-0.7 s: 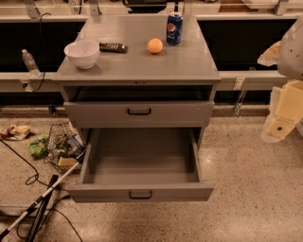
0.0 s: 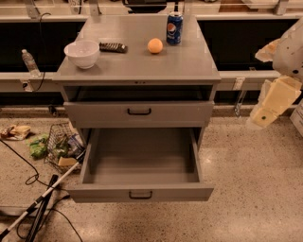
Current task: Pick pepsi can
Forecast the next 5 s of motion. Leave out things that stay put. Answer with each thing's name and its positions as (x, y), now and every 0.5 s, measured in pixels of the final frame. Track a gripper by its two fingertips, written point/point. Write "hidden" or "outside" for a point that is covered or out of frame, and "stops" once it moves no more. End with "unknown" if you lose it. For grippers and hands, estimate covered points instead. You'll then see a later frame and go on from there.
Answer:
robot gripper: (252, 127)/(256, 56) (237, 101)/(259, 48) (219, 71)/(255, 34) (209, 54)/(244, 25) (194, 49)/(230, 24) (174, 50)/(208, 29) (161, 42)/(194, 24) (158, 28)/(197, 13) (156, 22)/(198, 11) (152, 22)/(191, 13) (156, 21)/(175, 16)

